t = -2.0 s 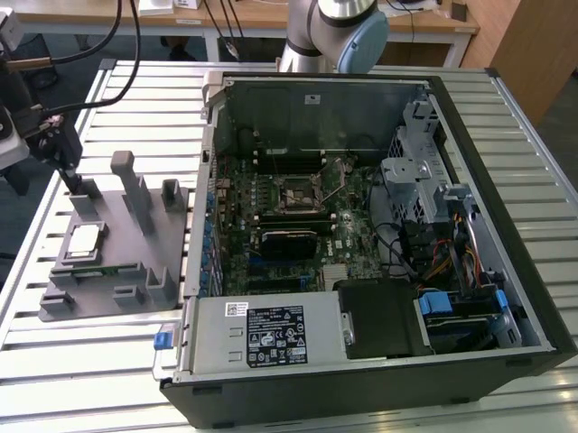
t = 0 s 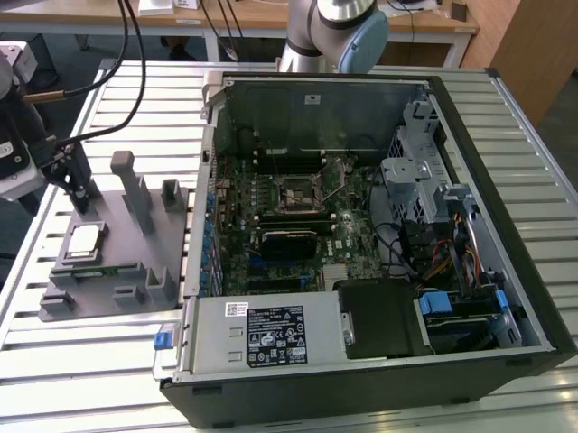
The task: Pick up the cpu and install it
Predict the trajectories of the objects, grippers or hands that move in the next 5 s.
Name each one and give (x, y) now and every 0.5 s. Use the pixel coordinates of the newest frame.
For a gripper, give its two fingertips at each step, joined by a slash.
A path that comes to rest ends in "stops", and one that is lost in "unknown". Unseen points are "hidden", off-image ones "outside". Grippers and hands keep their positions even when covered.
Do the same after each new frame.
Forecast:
gripper: (32, 229)/outside (34, 232)/outside (36, 236)/outside (39, 240)/outside (41, 243)/outside (44, 247)/outside (48, 249)/(0, 254) (50, 252)/(4, 257) (53, 255)/(7, 260) (53, 256)/(8, 261) (51, 258)/(14, 262)

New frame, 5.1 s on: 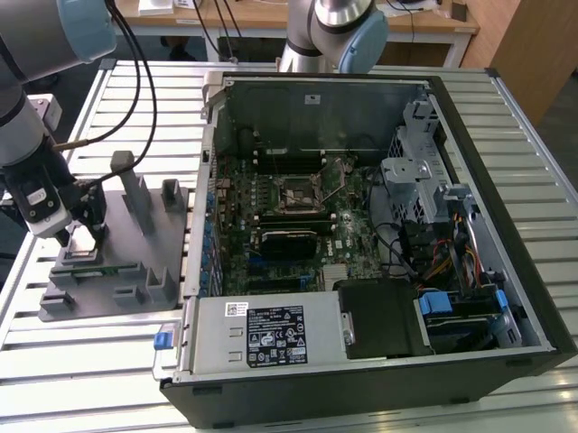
silver CPU chip: (84, 239) (84, 239) (84, 239) (84, 239) (84, 239) (84, 239) (83, 238) (82, 236) (80, 234) (77, 229) (73, 225)
gripper: (51, 258)/(14, 262) (51, 259)/(16, 263) (49, 260)/(19, 263) (49, 259)/(19, 263) (49, 259)/(19, 263) (51, 259)/(16, 263) (51, 259)/(16, 263) (49, 259)/(19, 263) (47, 257)/(17, 260) (43, 251)/(12, 255) (40, 246)/(8, 250)

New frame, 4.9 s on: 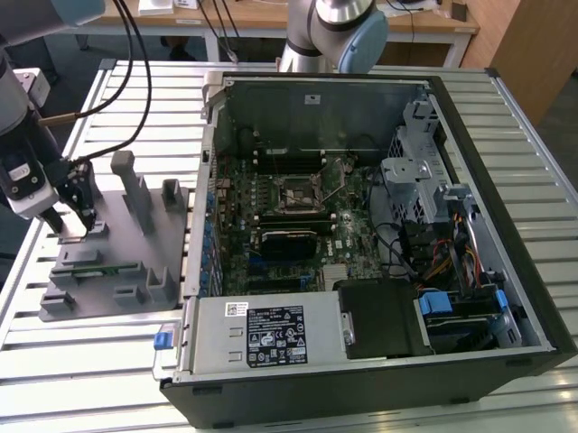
silver CPU chip: (73, 225) (73, 225) (72, 223) (70, 221) (69, 218) (67, 215) (65, 211) (62, 207) (61, 205) (59, 202) (58, 200)
gripper: (40, 247)/(9, 250) (39, 246)/(8, 250) (39, 246)/(7, 249) (37, 243)/(5, 247) (35, 241)/(3, 244) (34, 238)/(1, 241) (31, 234)/outside (29, 231)/outside (26, 227)/outside (25, 225)/outside (24, 224)/outside

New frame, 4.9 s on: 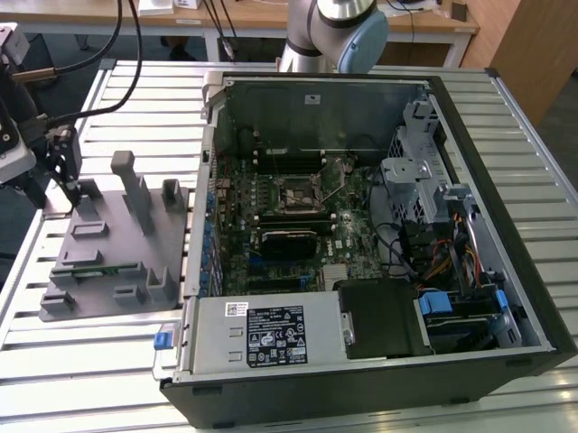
silver CPU chip: (58, 200) (57, 199) (56, 198) (55, 197) (54, 196) (54, 195) (53, 193) (51, 192) (49, 189) (47, 186) (44, 182)
gripper: (24, 224)/outside (23, 222)/outside (22, 221)/outside (21, 220)/outside (21, 219)/outside (20, 219)/outside (19, 217)/outside (18, 216)/outside (17, 214)/outside (14, 211)/outside (12, 208)/outside

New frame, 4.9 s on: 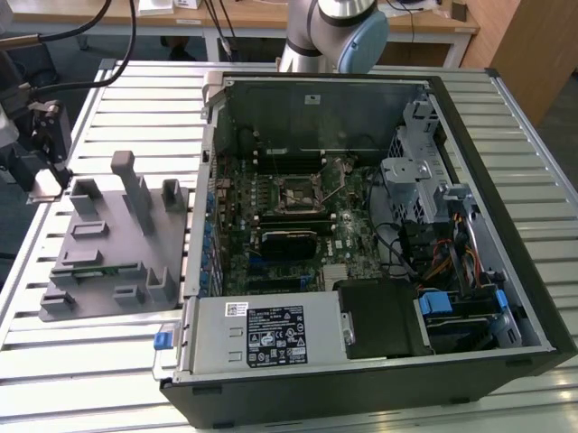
silver CPU chip: (45, 183) (41, 178) (38, 173) (34, 168) (30, 163) (26, 156) (21, 147) (17, 139) (12, 131) (7, 124) (7, 121)
gripper: (13, 209)/outside (10, 205)/outside (9, 203)/outside (6, 199)/outside (2, 194)/outside outside outside outside outside outside outside

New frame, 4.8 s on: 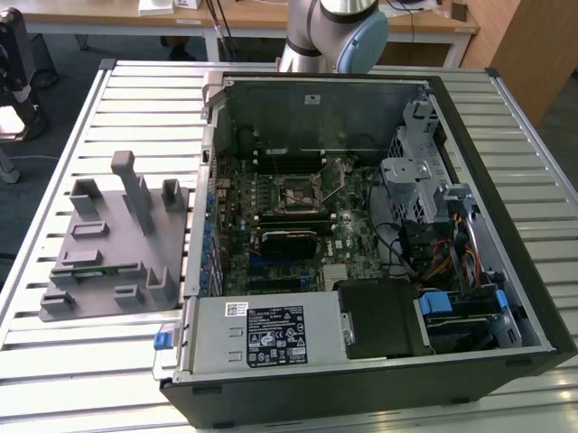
silver CPU chip: (5, 121) (10, 121) (15, 121) (22, 121) (29, 121) (37, 121) (44, 121) (54, 121) (63, 121) (71, 121) (80, 121)
gripper: outside outside outside outside outside (6, 152)/outside (15, 152)/outside (25, 151)/outside (34, 151)/outside (43, 151)/(3, 154) (53, 151)/(13, 154)

